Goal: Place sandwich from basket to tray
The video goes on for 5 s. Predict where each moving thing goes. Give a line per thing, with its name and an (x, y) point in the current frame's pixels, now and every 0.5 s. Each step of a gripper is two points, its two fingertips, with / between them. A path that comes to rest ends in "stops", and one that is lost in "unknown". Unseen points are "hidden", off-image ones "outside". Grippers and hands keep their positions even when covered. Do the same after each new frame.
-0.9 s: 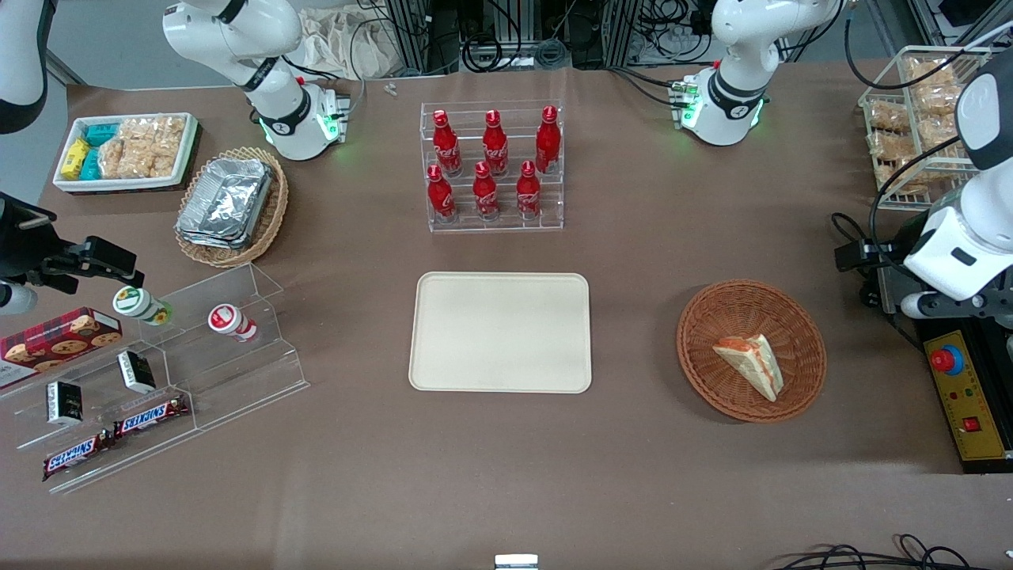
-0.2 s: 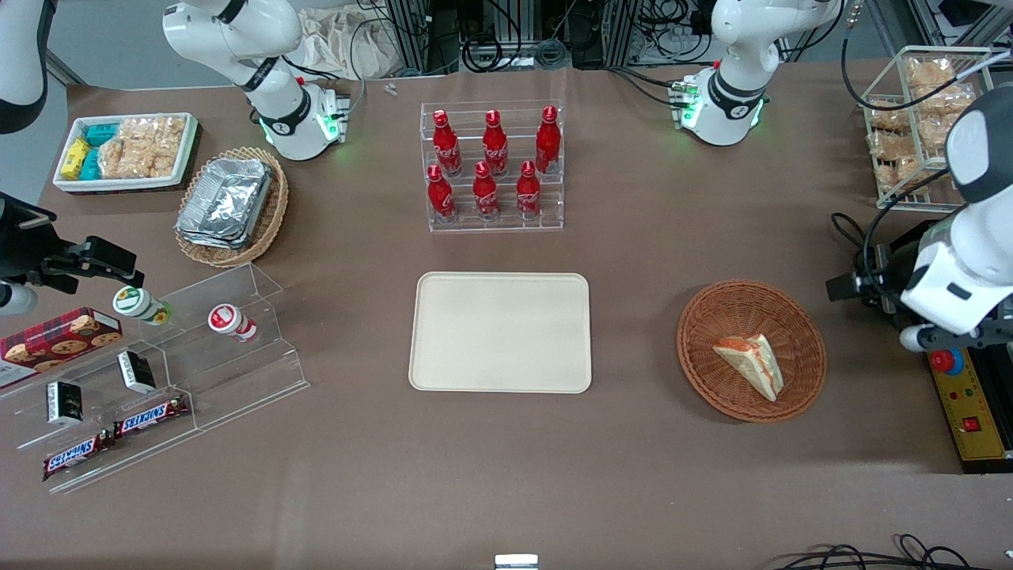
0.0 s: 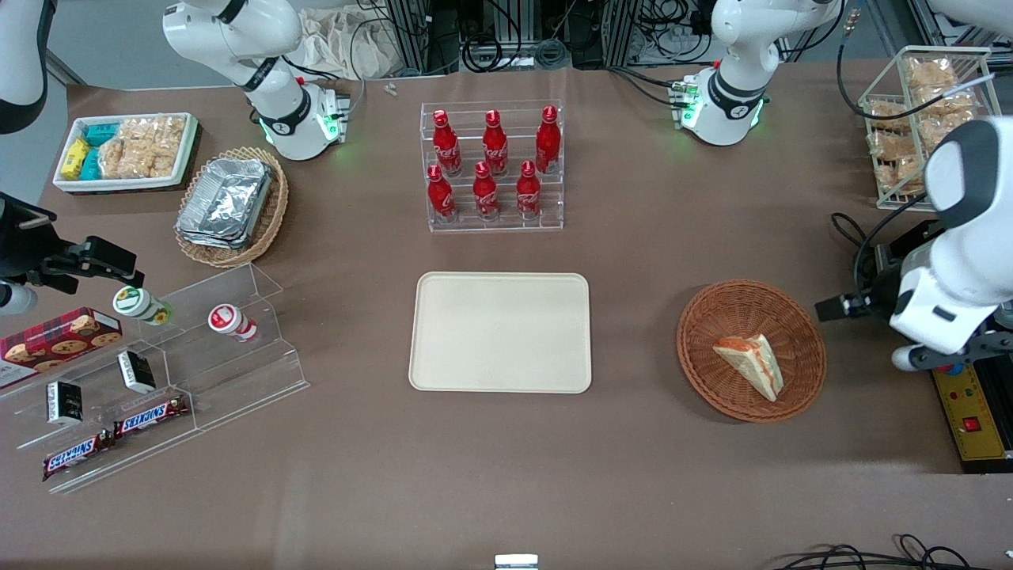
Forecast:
triangular sandwich: (753, 363) (753, 363) (753, 363) (753, 363) (753, 363) (764, 361) (788, 357) (812, 340) (727, 312) (618, 316) (575, 322)
gripper: (824, 323)/(879, 312) (783, 357)/(822, 331) (757, 364)/(790, 337) (752, 365)/(787, 339) (747, 364)/(781, 339) (747, 366)/(768, 349) (766, 370)/(776, 361) (824, 337)/(831, 331) (737, 303)/(745, 299) (606, 303)/(614, 302) (577, 310)/(584, 310)

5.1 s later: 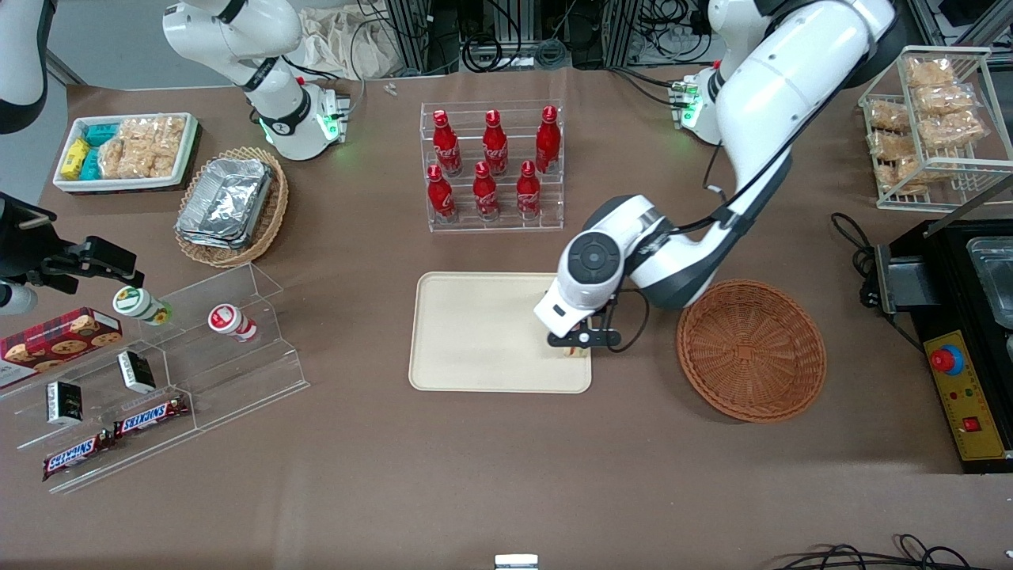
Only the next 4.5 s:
gripper: (573, 310)/(581, 310) (562, 315)/(572, 315) (550, 322)/(588, 319) (588, 351)/(634, 336) (662, 321)/(714, 303) (738, 289)/(795, 276) (774, 279)/(831, 268) (785, 285)/(840, 272) (799, 288)/(852, 275) (797, 283)/(850, 273)

